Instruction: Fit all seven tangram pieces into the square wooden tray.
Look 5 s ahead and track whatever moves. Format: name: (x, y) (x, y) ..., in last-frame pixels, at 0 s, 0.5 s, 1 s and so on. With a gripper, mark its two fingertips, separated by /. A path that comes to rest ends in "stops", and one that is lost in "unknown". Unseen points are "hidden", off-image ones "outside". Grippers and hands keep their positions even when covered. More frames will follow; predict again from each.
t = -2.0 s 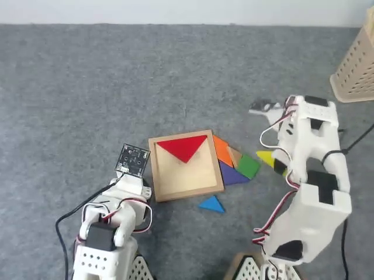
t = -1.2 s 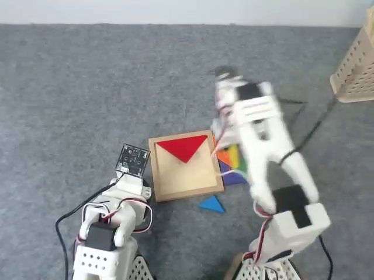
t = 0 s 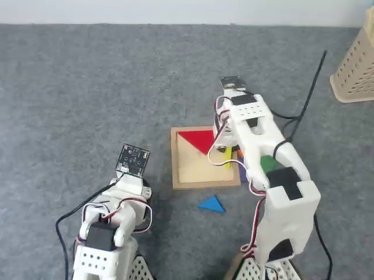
large yellow triangle: (228, 149) (200, 152) (186, 159) (189, 157) stops
right gripper: (224, 149)/(233, 149) (196, 150)/(205, 149) (181, 160)/(190, 157) (182, 159)/(194, 156) (186, 154)/(202, 149) (208, 143)/(222, 140) (245, 144)/(258, 142) (259, 143)/(271, 143) (261, 141)/(273, 141) (234, 138)/(247, 137) (242, 139)/(258, 138)

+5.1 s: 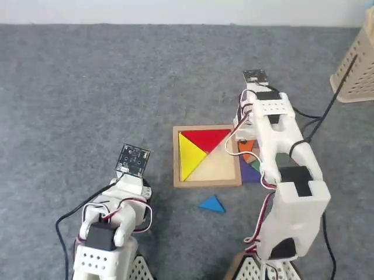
orange parallelogram: (247, 146) (256, 141) (264, 136) (270, 133) (270, 133) (268, 133) (265, 134) (259, 134) (257, 135) (257, 137) (257, 138)
right gripper: (243, 139)/(261, 138) (250, 136)/(267, 134) (256, 134)/(273, 131) (261, 131)/(277, 128) (261, 132)/(277, 128) (259, 135)/(275, 130) (257, 133)/(272, 128) (252, 129)/(266, 124) (250, 130)/(263, 125) (250, 133)/(264, 128) (250, 137)/(265, 132)

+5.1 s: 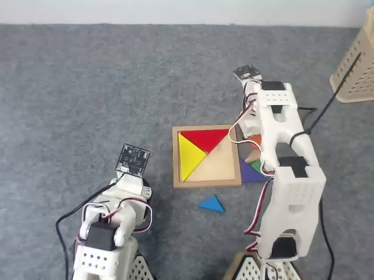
orange parallelogram: (257, 139) (258, 139) (259, 140) (261, 140) (268, 140) (273, 140) (273, 141) (259, 129) (241, 134) (225, 147) (228, 145)
right gripper: (250, 138)/(265, 132) (251, 138)/(266, 133) (249, 140)/(264, 135) (251, 139)/(266, 133) (261, 137)/(274, 132) (267, 136)/(280, 129) (265, 142)/(278, 134) (251, 128)/(265, 123) (234, 132)/(248, 128) (219, 144)/(233, 141) (220, 141)/(234, 138)

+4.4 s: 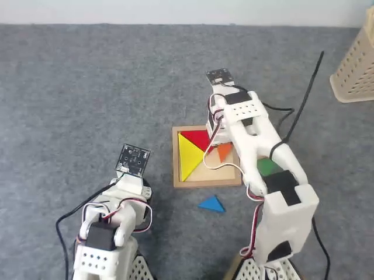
right gripper: (219, 144)/(233, 141) (220, 141)/(234, 139) (222, 139)/(236, 136) (221, 136)/(236, 133) (220, 136)/(236, 134) (221, 140)/(235, 137) (221, 144)/(235, 141) (221, 148)/(235, 146) (234, 152)/(247, 149) (250, 157)/(263, 154) (255, 159)/(269, 158)

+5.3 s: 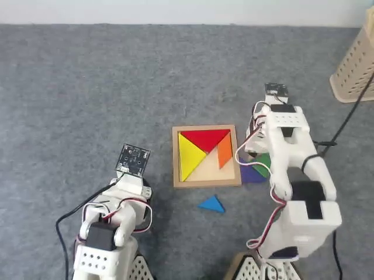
small tan triangle: hidden (257, 151) (259, 148) (257, 153) (258, 153) (257, 154) (255, 154) (253, 153) (251, 153) (250, 151) (245, 145)
right gripper: (252, 155)/(267, 155) (250, 145)/(266, 146) (249, 145)/(265, 146) (250, 147)/(265, 149) (249, 149)/(266, 151) (250, 145)/(268, 149) (246, 145)/(265, 148) (241, 147)/(261, 148) (240, 153)/(258, 153) (241, 150)/(256, 150) (238, 142)/(251, 142)

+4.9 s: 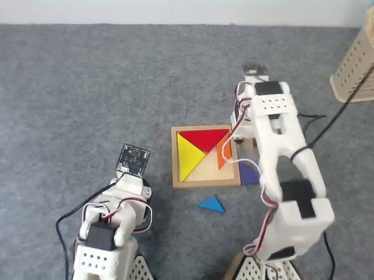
small tan triangle: (248, 144) (233, 151) (218, 157) (212, 161) (215, 162) (214, 157) (213, 154) stops
right gripper: (241, 141)/(254, 141) (225, 147)/(238, 146) (209, 154)/(222, 151) (204, 158)/(216, 155) (209, 162)/(221, 158) (209, 158)/(222, 154) (220, 153)/(231, 150) (225, 152)/(236, 149) (223, 147)/(234, 145) (253, 160)/(264, 158) (259, 167)/(275, 167)

